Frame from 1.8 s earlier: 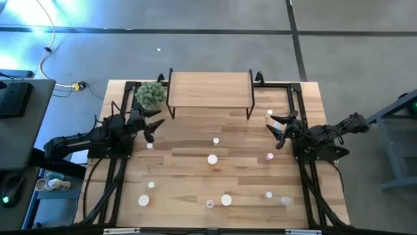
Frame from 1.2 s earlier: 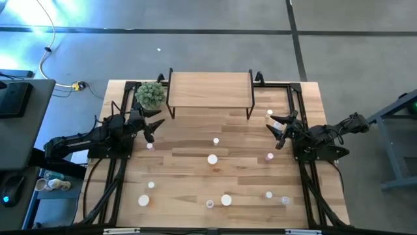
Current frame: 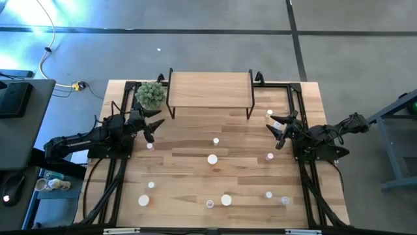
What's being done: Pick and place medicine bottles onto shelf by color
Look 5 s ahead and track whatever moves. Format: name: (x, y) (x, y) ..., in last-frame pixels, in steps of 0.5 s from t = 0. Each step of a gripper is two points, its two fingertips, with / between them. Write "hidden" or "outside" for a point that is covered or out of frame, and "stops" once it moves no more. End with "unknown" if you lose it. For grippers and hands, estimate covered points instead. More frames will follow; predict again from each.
robot's right gripper: (266, 125)/(270, 117) (266, 125)/(270, 117) (266, 125)/(270, 117) (266, 125)/(270, 117) (266, 125)/(270, 117) (266, 124)/(270, 117) (266, 124)/(270, 117) (266, 126)/(269, 117) (266, 128)/(267, 119) (254, 134)/(256, 122) (233, 146)/(235, 134)

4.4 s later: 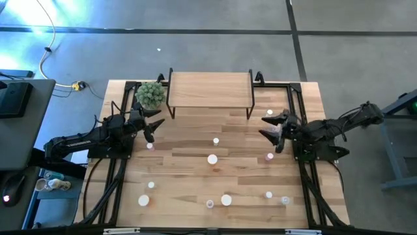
orange medicine bottle with white cap: (212, 161) (212, 161) (212, 161) (212, 161) (212, 161) (212, 161) (212, 161) (212, 161) (211, 157) (214, 125) (224, 103)
robot's right gripper: (257, 132)/(260, 120) (237, 143)/(240, 132) (217, 155)/(219, 143) (209, 163)/(211, 151) (210, 164)/(212, 152) (210, 165)/(212, 154) (211, 165)/(213, 155) (211, 165)/(212, 157) (210, 161)/(211, 153) (210, 128)/(213, 120) (234, 76)/(240, 71)

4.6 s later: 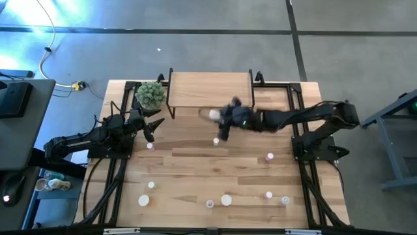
orange medicine bottle with white cap: (214, 117) (227, 99) (239, 82) (242, 79) stops
robot's right gripper: (212, 117)/(216, 109) (238, 72)/(245, 67) (239, 79)/(245, 75) stops

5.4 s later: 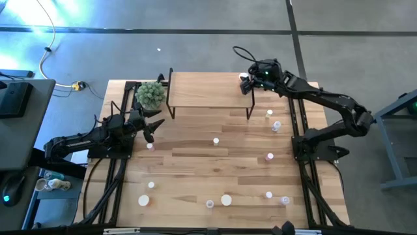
robot's left gripper: (162, 112)/(164, 120) (157, 108)/(160, 116) (161, 108)/(164, 116) (152, 121)/(157, 127) (149, 131)/(154, 137) (149, 136)/(154, 143) (148, 141)/(154, 147) (147, 143)/(153, 149) (148, 144)/(152, 150) (149, 145)/(151, 148) (159, 137)/(161, 141)
robot's right gripper: (240, 78)/(248, 73) (238, 92)/(244, 84) (237, 102)/(241, 93) stops

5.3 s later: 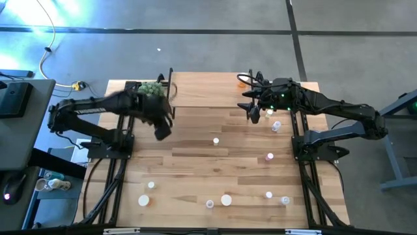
robot's left gripper: (166, 119)/(168, 123) (172, 76)/(175, 80) (173, 71)/(176, 75) (177, 75)/(179, 79) (177, 77)/(180, 80) (176, 75)/(180, 80) (176, 75)/(180, 80) (176, 67)/(181, 72) (175, 70)/(179, 76) (179, 87)/(183, 94) (182, 104)/(184, 111)
robot's right gripper: (237, 104)/(242, 95) (238, 105)/(242, 96) (238, 106)/(243, 97) (239, 106)/(243, 97) (239, 106)/(243, 97) (239, 106)/(243, 97) (239, 106)/(243, 97) (239, 106)/(243, 97) (236, 118)/(240, 109) (229, 133)/(231, 122) (221, 141)/(222, 131)

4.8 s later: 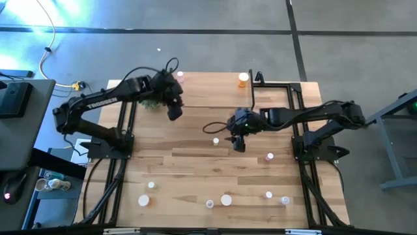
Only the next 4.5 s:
small yellowish bottle with white cap: (216, 142) (216, 142) hidden hidden hidden hidden (219, 100) hidden hidden hidden
robot's left gripper: (181, 98)/(183, 105) (181, 114)/(182, 121) (182, 118)/(184, 125) stops
robot's right gripper: (225, 139)/(226, 128) (216, 146)/(216, 135) (214, 147)/(215, 136) (215, 146)/(215, 138) (215, 144)/(215, 140) (210, 133)/(211, 129) (220, 85)/(223, 81) (230, 66)/(233, 63) (223, 74)/(226, 71) (220, 81)/(223, 77)

